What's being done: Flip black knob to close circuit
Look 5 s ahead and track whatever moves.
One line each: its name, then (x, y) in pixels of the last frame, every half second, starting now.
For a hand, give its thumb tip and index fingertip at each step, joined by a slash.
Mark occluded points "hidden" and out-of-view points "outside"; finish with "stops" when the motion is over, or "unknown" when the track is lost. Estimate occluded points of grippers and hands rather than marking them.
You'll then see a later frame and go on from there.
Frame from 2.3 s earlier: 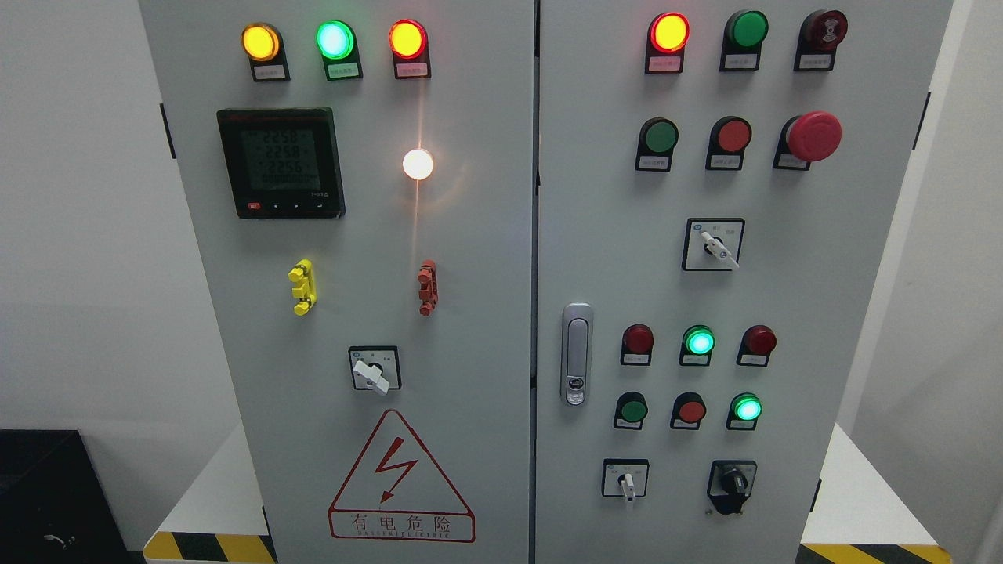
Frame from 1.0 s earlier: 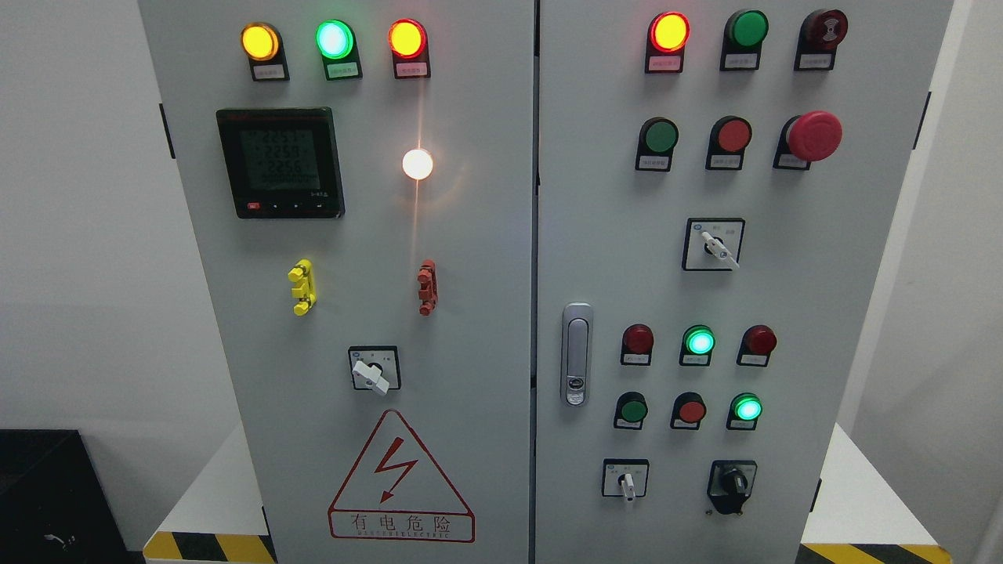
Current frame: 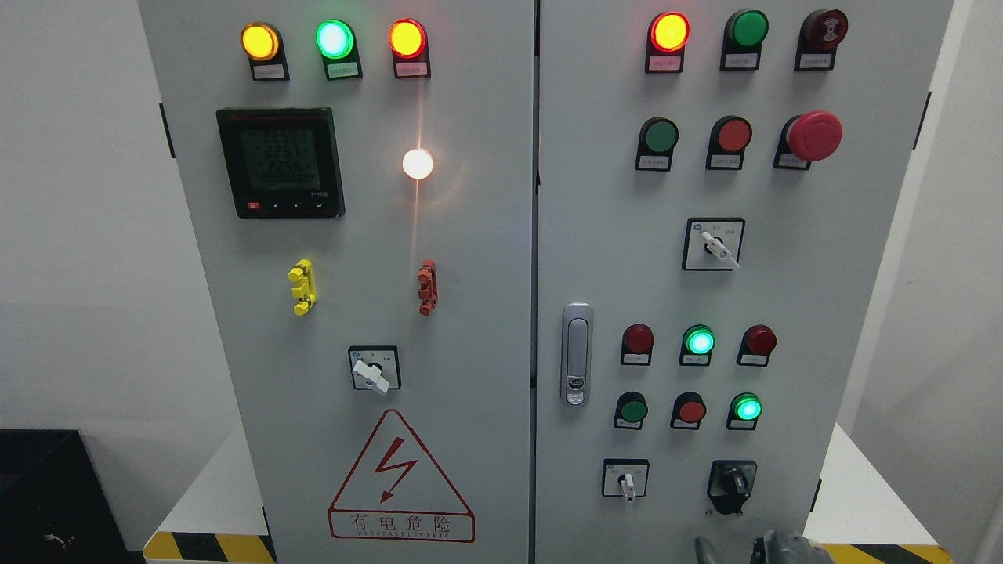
grey robot hand: (699, 539)/(758, 544) (707, 526)/(768, 533) (712, 512)/(776, 523) (716, 508)/(779, 516) (720, 504)/(783, 509) (722, 502)/(786, 505) (724, 500)/(789, 502) (727, 499)/(792, 500) (732, 501)/(796, 500) (737, 503)/(800, 500) (741, 504)/(802, 500)

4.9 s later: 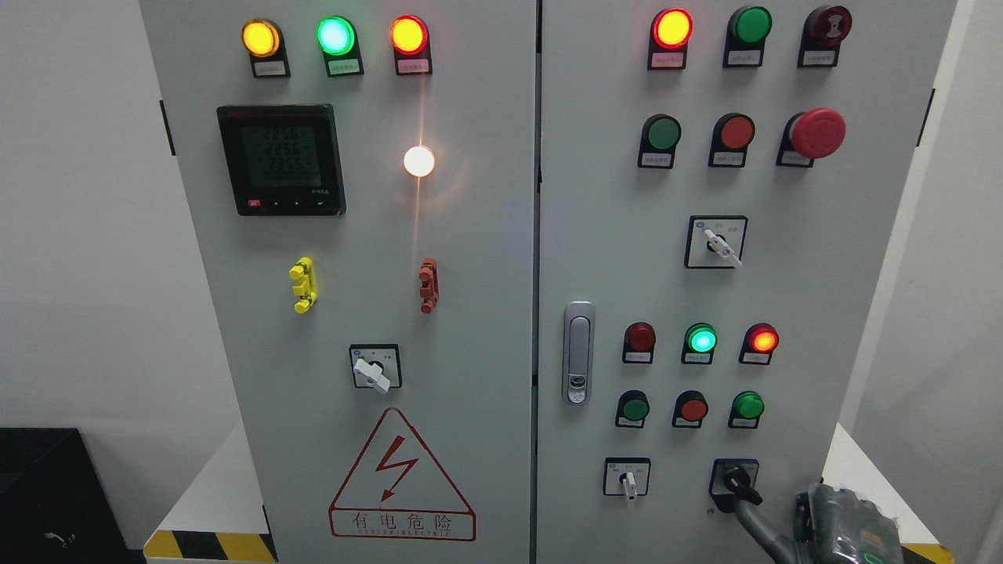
grey robot hand: (741, 504)/(802, 500) (740, 504)/(802, 500) (736, 502)/(797, 498) (728, 504)/(789, 501) (719, 507)/(781, 504) (713, 510)/(775, 509) (723, 516)/(781, 522) (739, 537)/(774, 544) (748, 537)/(745, 557) (770, 539)/(739, 553) (773, 551)/(752, 562)

